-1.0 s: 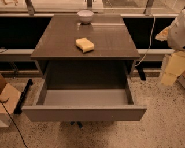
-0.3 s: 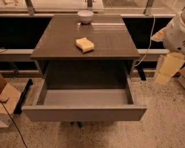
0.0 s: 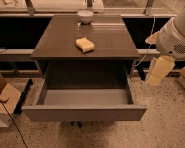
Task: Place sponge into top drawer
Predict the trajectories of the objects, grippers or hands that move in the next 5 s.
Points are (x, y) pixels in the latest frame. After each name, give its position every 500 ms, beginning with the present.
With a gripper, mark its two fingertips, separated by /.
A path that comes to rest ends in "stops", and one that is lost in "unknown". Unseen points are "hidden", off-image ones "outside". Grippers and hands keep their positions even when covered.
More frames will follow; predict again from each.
yellow sponge: (85, 45) (85, 45) (85, 45) (85, 45) (85, 45) (85, 45) (85, 45) (85, 45) (85, 45) (82, 47) (80, 47)
robot gripper: (149, 87)/(145, 41) (127, 81)/(130, 40) (121, 79)/(126, 40) (110, 73)/(117, 39) (99, 67)/(109, 38) (90, 62)/(102, 38) (86, 59)/(97, 37) (82, 56)/(93, 36) (79, 54)/(90, 38) (79, 52)/(83, 42) (80, 50)/(81, 44)

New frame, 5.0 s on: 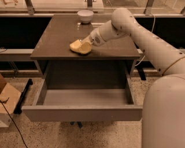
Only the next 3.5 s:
yellow sponge: (80, 47) (84, 45) (90, 51) (93, 64) (89, 81) (86, 88) (83, 92) (83, 93)
robot gripper: (80, 50)/(81, 44) (84, 47)/(85, 41) (89, 54)/(90, 46) (92, 67)/(93, 58) (89, 84)/(89, 76) (85, 91)/(86, 84) (82, 95)/(83, 88) (80, 99)/(84, 86)

